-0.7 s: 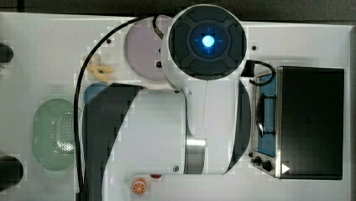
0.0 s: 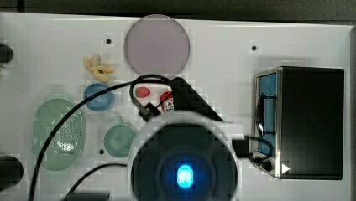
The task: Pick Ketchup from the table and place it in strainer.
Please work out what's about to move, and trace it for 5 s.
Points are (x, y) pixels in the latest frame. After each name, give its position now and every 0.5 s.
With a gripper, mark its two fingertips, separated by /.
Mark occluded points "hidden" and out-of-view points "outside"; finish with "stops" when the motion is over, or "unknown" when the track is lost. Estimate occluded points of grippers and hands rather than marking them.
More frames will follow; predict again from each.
red ketchup bottle: (170, 112) (170, 112) (170, 112) (170, 112) (170, 112) (171, 112) hidden hidden hidden hidden (49, 134)
gripper: (188, 151)/(158, 119) (192, 121)/(164, 105) (194, 112)/(167, 110) (188, 105)/(162, 108) (184, 114)/(161, 117) (181, 116)/(164, 119) (181, 120)/(164, 123) (187, 105)/(165, 107) (154, 107)/(130, 107) (93, 129)/(71, 130) (49, 139)/(26, 140)

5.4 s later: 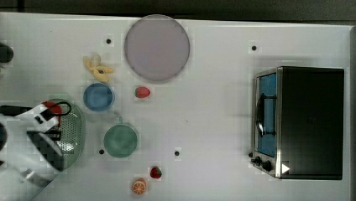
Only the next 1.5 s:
red ketchup bottle: (52, 129) (68, 128) (68, 128) hidden
gripper: (53, 134)/(31, 132) (68, 135)/(41, 132) (74, 124)/(44, 119) (133, 109)/(104, 91)

